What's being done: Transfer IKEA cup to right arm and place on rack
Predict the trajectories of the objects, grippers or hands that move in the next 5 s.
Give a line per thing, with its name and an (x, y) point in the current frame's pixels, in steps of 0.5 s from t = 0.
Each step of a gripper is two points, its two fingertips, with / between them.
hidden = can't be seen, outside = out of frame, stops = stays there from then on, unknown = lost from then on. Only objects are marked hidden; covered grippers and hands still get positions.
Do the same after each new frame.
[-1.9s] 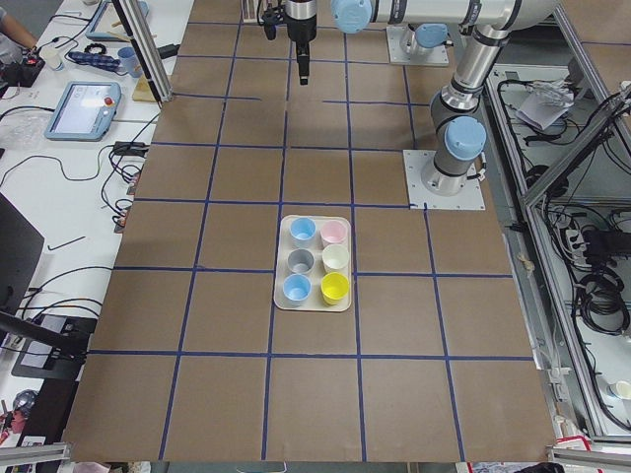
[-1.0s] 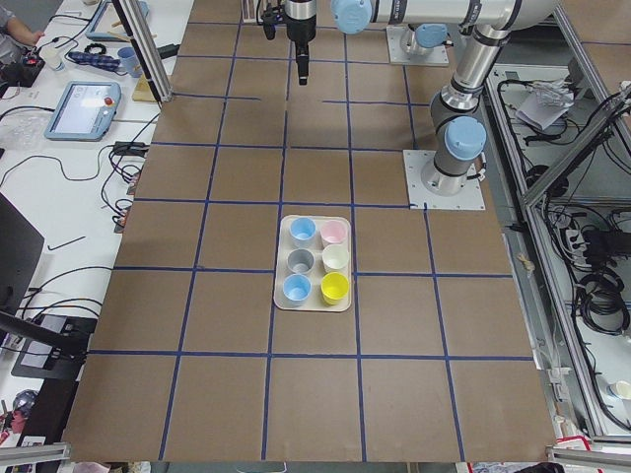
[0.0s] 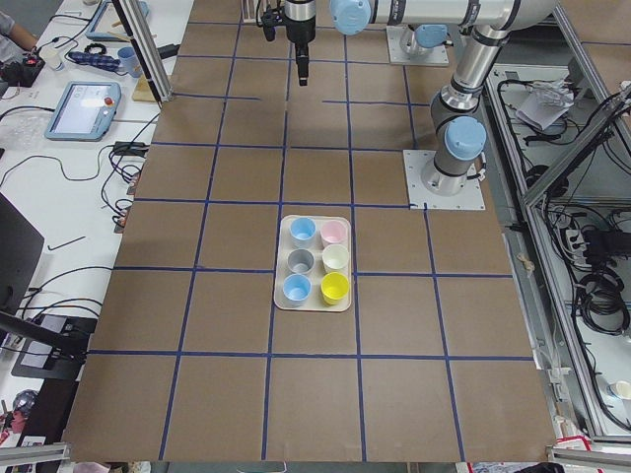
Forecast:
yellow cup: (335, 289) (335, 289) (335, 289) (335, 289) (335, 289) (335, 289) hidden hidden hidden hidden (286, 92)
robot's left gripper: (304, 86)/(302, 66) (302, 102)/(299, 81) (314, 177)/(312, 150) (324, 265)/(325, 234) (341, 312)/(342, 280) (338, 317)/(339, 285) (340, 317)/(340, 294) (335, 303)/(335, 300) (330, 275)/(330, 274) (315, 217)/(315, 217) (288, 124)/(288, 123)
robot's right gripper: outside outside outside outside outside outside/(304, 2) outside/(306, 2) outside/(308, 5) outside/(305, 3) stops

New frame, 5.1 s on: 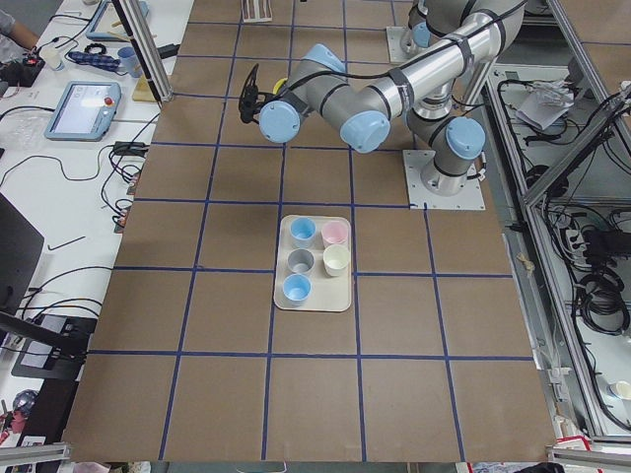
yellow cup: (286, 92) (283, 26) hidden hidden hidden hidden hidden hidden hidden hidden hidden
robot's left gripper: (286, 104)/(287, 103) (286, 41)/(286, 40) (292, 16)/(291, 15) (300, 3)/(300, 2) outside outside outside outside stops
robot's right gripper: outside/(305, 1) outside/(307, 1) outside outside outside outside stops

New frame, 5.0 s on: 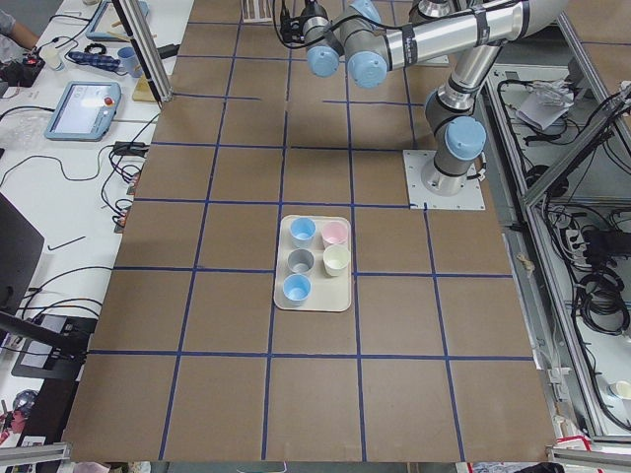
robot's left gripper: outside outside (313, 5)/outside (323, 73)/(313, 43) (313, 96)/(306, 72) (306, 83)/(300, 65) (303, 81)/(299, 61) (306, 79)/(308, 58) (311, 81)/(314, 61) (313, 83)/(315, 63) (315, 84)/(316, 64)

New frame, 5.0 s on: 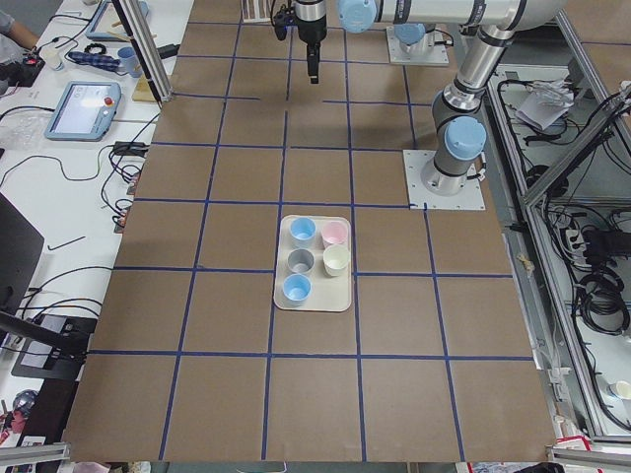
robot's left gripper: (315, 84)/(316, 64) (313, 83)/(314, 64) (314, 83)/(314, 63) (314, 83)/(314, 63) (314, 84)/(314, 64) (314, 84)/(314, 64) (313, 84)/(314, 64) (312, 83)/(312, 63) (302, 80)/(303, 61) stops

